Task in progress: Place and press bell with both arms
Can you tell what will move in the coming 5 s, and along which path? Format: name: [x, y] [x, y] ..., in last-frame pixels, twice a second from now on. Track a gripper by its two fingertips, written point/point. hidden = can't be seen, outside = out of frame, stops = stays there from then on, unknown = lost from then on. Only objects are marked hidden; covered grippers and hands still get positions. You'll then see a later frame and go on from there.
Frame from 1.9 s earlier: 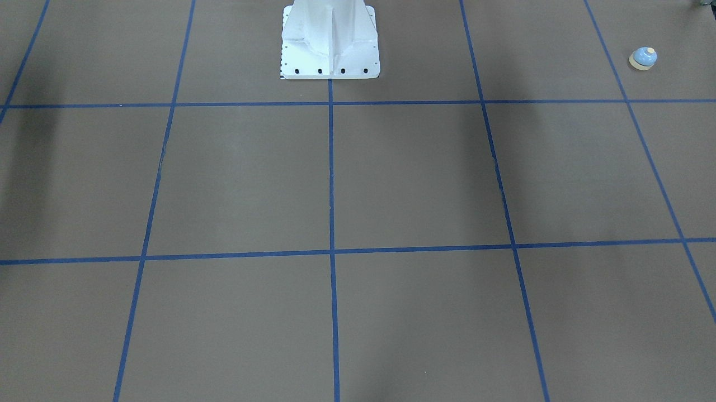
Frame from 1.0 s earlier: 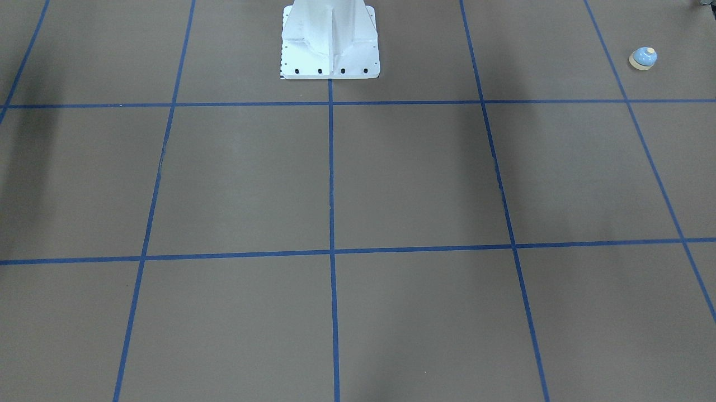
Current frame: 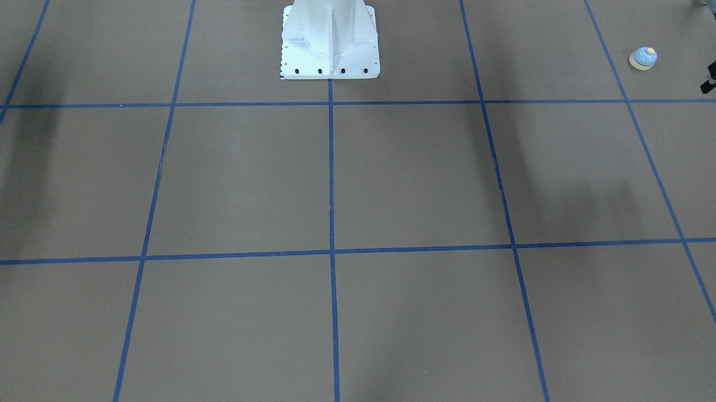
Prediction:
robot's left gripper: outside/[702, 91] [710, 93]/[675, 88] [695, 80]/[661, 73] [690, 67]/[658, 59] [685, 62]/[654, 58] [680, 59]/[651, 61] [669, 65]/[640, 64] [673, 66]/[642, 65] [669, 65]/[639, 63] [663, 64]/[633, 60] [663, 62]/[633, 58]

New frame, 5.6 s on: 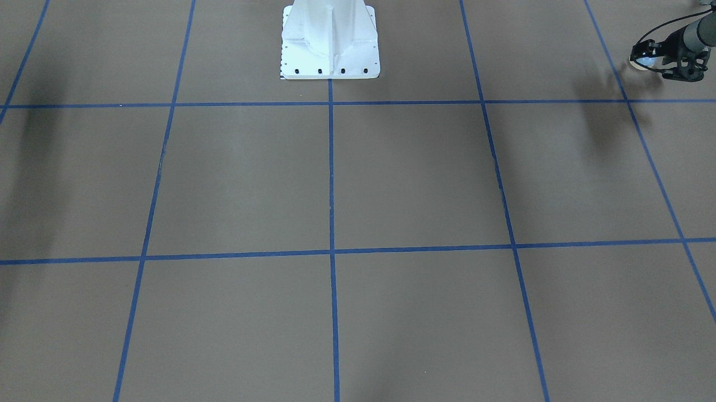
small blue bell: [642, 58] [642, 58] [641, 58] [641, 58] [630, 59] [619, 59] [597, 82] [573, 112] [557, 132] hidden hidden
robot's left gripper: [662, 61]/[632, 57] [660, 61]/[631, 56] [657, 61]/[631, 56] [649, 59]/[628, 55] [635, 53]/[616, 47] [625, 60]/[606, 53] [613, 80]/[593, 72] [593, 110]/[570, 103] [545, 149]/[517, 144] [427, 176]/[397, 173] [345, 185]/[317, 185]

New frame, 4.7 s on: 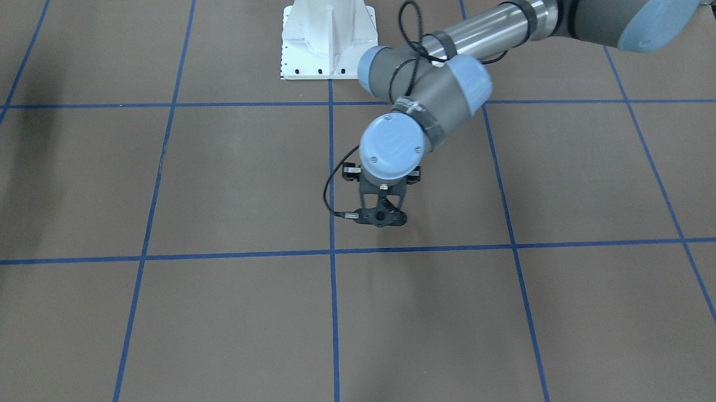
robot's left gripper: [392, 180]/[362, 178] [341, 186]/[313, 186] [345, 191]/[317, 191] [346, 191]/[316, 192] [346, 194]/[312, 194] [400, 207]/[360, 208] [493, 202]/[453, 199] [533, 200]/[494, 196] stops
robot's right gripper: outside outside outside outside outside [54, 198]/[6, 205] [228, 191]/[192, 192] [315, 190]/[298, 188] [321, 187]/[321, 187] [327, 190]/[327, 190] [330, 192]/[330, 192]

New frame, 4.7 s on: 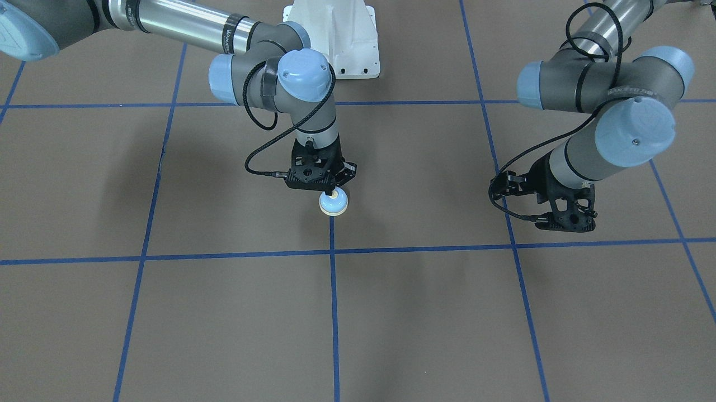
robot's left gripper: [535, 199]/[495, 195] [535, 199]/[495, 195] [535, 199]/[495, 195] [539, 199]/[499, 194] [596, 187]/[554, 179] [690, 160]/[646, 149] outside/[688, 139] outside/[709, 139] outside outside/[708, 132] outside/[706, 121]
robot's right gripper: [328, 191]/[328, 191] [330, 193]/[330, 193] [330, 191]/[330, 191] [234, 183]/[234, 183] [76, 184]/[76, 184] outside outside outside stops

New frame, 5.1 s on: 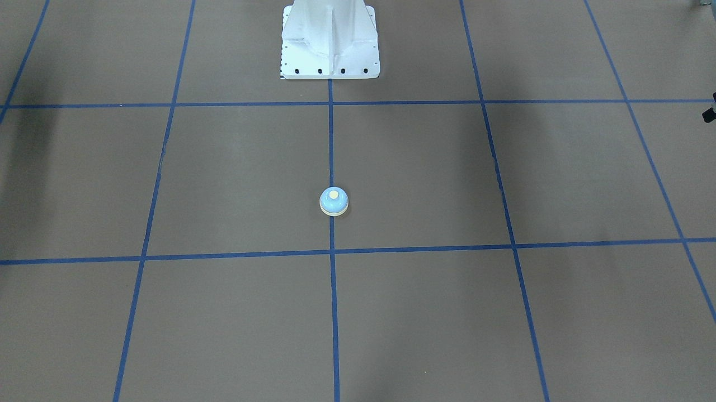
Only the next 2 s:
robot's left gripper: outside/[706, 119] outside/[701, 105] outside/[706, 101] stops

